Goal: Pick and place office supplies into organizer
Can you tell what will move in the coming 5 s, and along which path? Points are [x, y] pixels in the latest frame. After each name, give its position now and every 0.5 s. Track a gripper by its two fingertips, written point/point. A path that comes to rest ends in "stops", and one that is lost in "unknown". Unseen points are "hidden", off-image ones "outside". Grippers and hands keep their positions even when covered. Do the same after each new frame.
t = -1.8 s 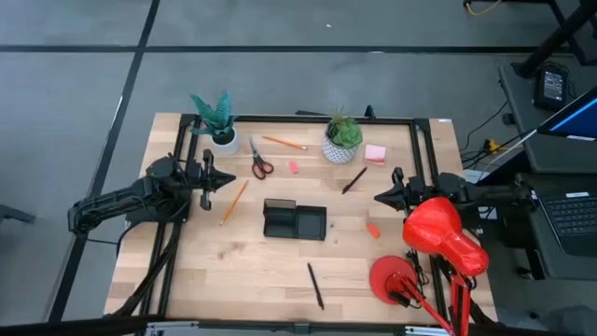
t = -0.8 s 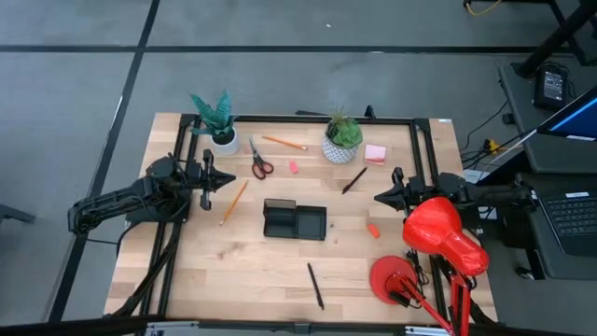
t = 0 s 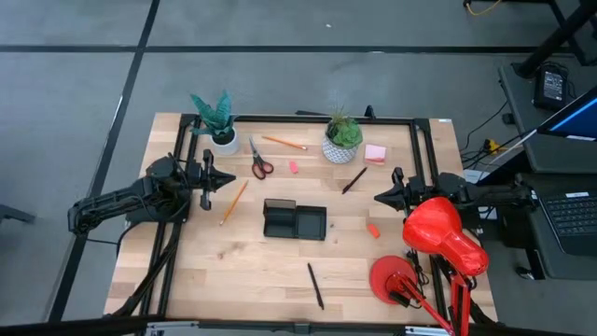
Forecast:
robot's left gripper: [236, 178]/[236, 178] [236, 178]/[236, 178] [236, 178]/[236, 178] [236, 178]/[236, 178] [236, 178]/[236, 178] [236, 178]/[236, 178] [236, 178]/[236, 178] [238, 179]/[238, 179] [242, 166]/[242, 166] [251, 162]/[251, 162] [252, 160]/[252, 160]
robot's right gripper: [375, 199]/[375, 198] [375, 199]/[375, 198] [375, 199]/[375, 198] [375, 199]/[375, 198] [375, 199]/[375, 198] [375, 199]/[375, 198] [376, 198]/[375, 197] [376, 195]/[376, 195] [378, 177]/[378, 177] [370, 171]/[370, 171] [371, 154]/[371, 154]

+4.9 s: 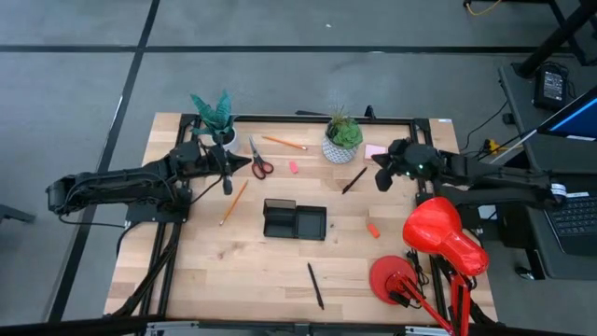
robot's right gripper: [371, 157]/[371, 156] [370, 151]/[370, 151] [376, 169]/[376, 168] [376, 170]/[378, 166] [379, 165]/[384, 155] [377, 166]/[380, 157] [376, 163]/[379, 154] [376, 165]/[379, 157] stops

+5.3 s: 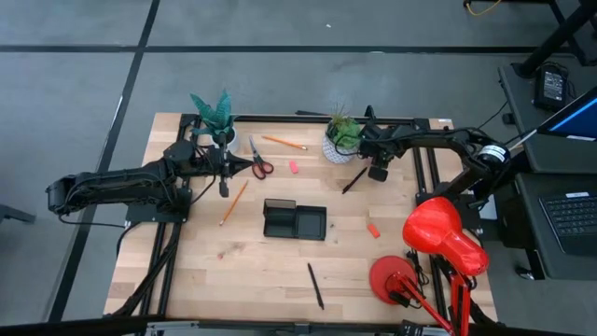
pink sticky note pad: hidden hidden hidden hidden hidden [348, 186] [334, 199] [319, 212] [310, 221] stops
robot's right gripper: [377, 162]/[378, 158] [378, 161]/[378, 161] [378, 164]/[378, 164] [379, 162]/[379, 162] [366, 176]/[366, 176] [344, 193]/[344, 193] [327, 208]/[327, 208] [315, 224]/[315, 224] stops

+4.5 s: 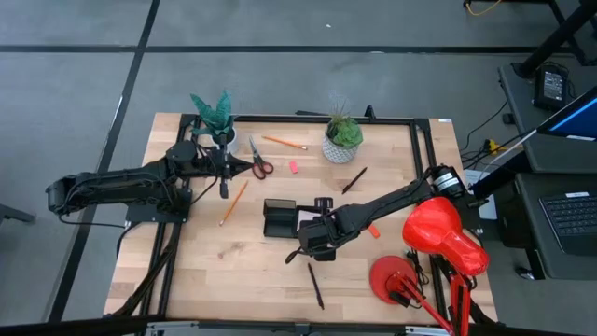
robot's left gripper: [254, 165]/[254, 165] [254, 165]/[254, 165] [254, 165]/[254, 165] [254, 165]/[254, 165] [254, 165]/[254, 165] [254, 165]/[254, 165] [254, 166]/[254, 167] [256, 162]/[256, 162] [268, 153]/[268, 153] [270, 155]/[270, 155] [262, 152]/[262, 152]
robot's right gripper: [314, 228]/[314, 228] [314, 227]/[314, 227] [313, 226]/[313, 225] [313, 229]/[313, 222] [312, 226]/[312, 225] [315, 205]/[315, 205] [317, 193]/[317, 193] [318, 178]/[318, 178] stops

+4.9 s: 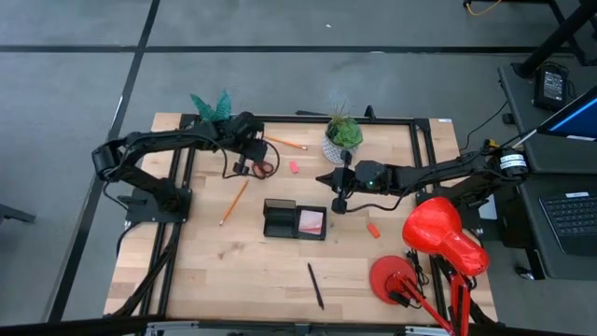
red and black scissors: [259, 161] [259, 161] [259, 161] [259, 161] [259, 161] [259, 161] [259, 161] hidden hidden hidden [272, 154]
robot's left gripper: [263, 152]/[263, 152] [263, 152]/[263, 152] [265, 148]/[264, 151] [262, 151]/[260, 158] [262, 161]/[259, 168] [259, 172]/[256, 178] [258, 177]/[254, 182] [257, 178]/[255, 182] [256, 180]/[256, 181] [264, 177]/[264, 178] [273, 172]/[272, 173]
robot's right gripper: [316, 179]/[316, 179] [316, 179]/[316, 179] [316, 179]/[316, 179] [316, 176]/[316, 175] [318, 167]/[318, 167] [318, 167]/[318, 166] [318, 167]/[318, 166] [318, 169]/[318, 169] [317, 174]/[317, 173] stops

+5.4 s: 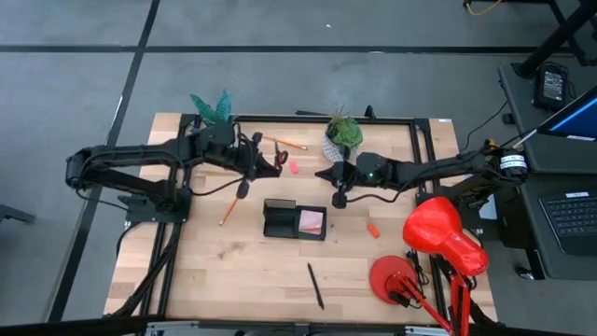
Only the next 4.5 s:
red and black scissors: [279, 156] [277, 170] [274, 186] [271, 201] [275, 199] [279, 197] [286, 200] [295, 203] stops
robot's left gripper: [280, 174]/[279, 175] [283, 184]/[282, 185] [271, 197]/[271, 198] [274, 211]/[274, 211] [278, 202]/[278, 203] [285, 198]/[285, 198] [287, 200]/[288, 201] [287, 197]/[290, 201] [282, 190]/[285, 198] [261, 186]/[262, 187]

